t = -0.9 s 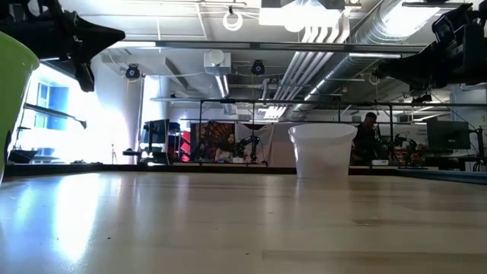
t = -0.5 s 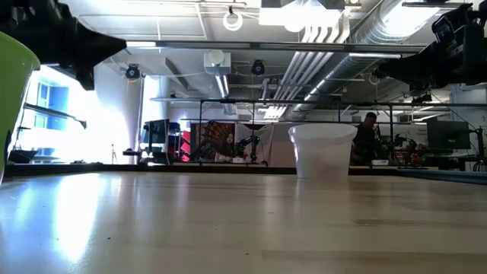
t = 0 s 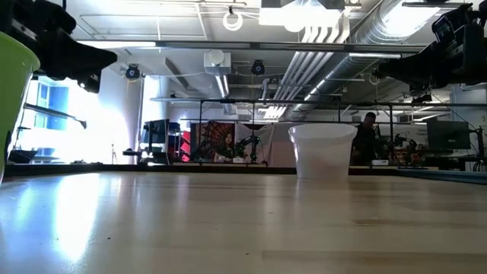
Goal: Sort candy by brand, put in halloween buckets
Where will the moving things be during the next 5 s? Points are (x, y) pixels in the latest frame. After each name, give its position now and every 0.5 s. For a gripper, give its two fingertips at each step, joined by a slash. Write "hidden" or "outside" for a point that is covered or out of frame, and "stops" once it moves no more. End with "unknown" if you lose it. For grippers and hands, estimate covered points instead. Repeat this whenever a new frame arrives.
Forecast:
robot's right gripper: (378, 71)/(378, 71) (378, 71)/(378, 71) (378, 71)/(378, 71) (380, 67)/(380, 67) (390, 65)/(390, 65) stops

